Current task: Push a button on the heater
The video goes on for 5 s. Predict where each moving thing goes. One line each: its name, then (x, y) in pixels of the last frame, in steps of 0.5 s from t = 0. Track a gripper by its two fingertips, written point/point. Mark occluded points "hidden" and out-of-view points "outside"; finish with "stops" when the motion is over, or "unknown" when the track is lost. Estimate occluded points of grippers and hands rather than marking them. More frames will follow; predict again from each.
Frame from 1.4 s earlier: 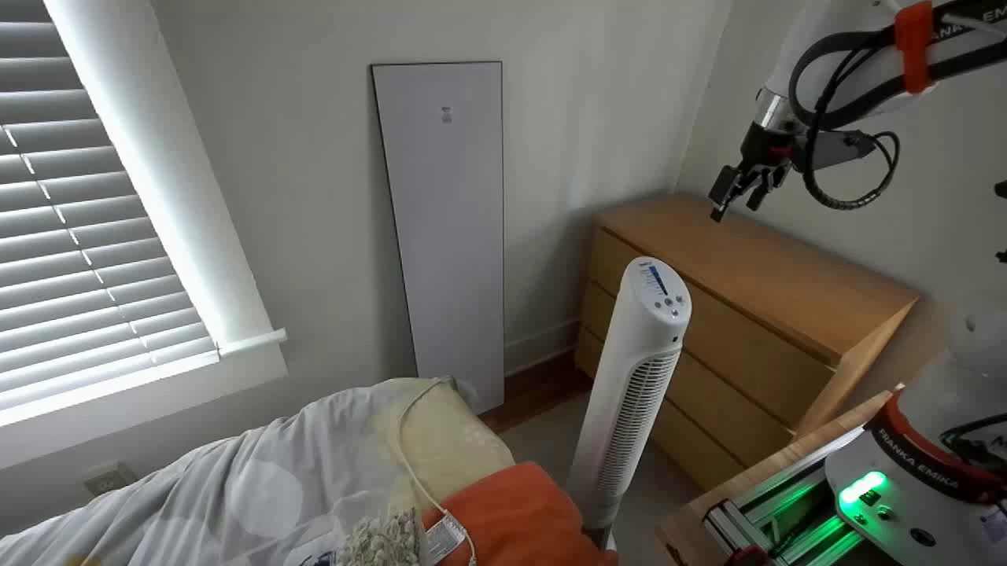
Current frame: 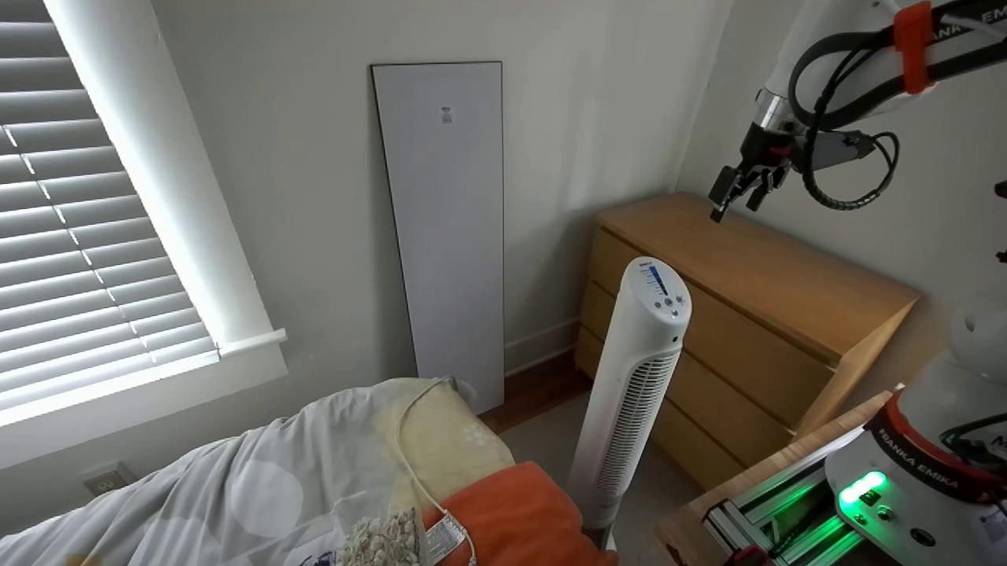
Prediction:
gripper: (750, 209)/(717, 220) (750, 209)/(717, 220) (715, 215)/(688, 230) (663, 236)/(653, 251) (650, 253)/(650, 257) (667, 281)/(668, 281) (667, 286)/(667, 287) (668, 304)/(668, 304) (666, 312)/(667, 312) (660, 307)/(660, 307) (658, 308)/(658, 308)

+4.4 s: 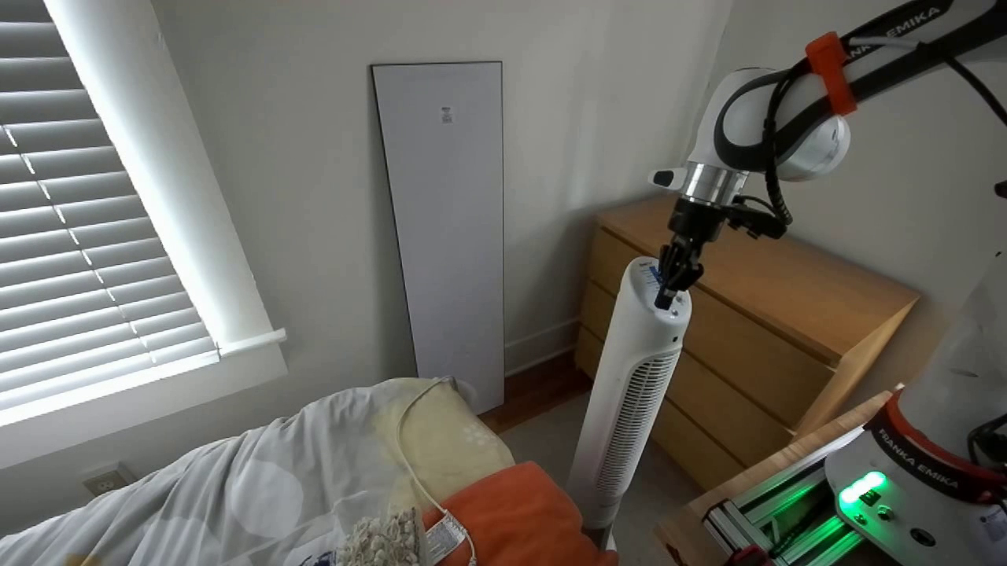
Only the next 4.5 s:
gripper: (661, 308)/(661, 308) (658, 307)/(658, 307) (657, 307)/(657, 308) (655, 307)/(655, 307) (654, 306)/(654, 306) (655, 307)/(655, 307) (657, 295)/(658, 295) (677, 251)/(679, 252) (726, 225)/(722, 232) (735, 197)/(722, 207)

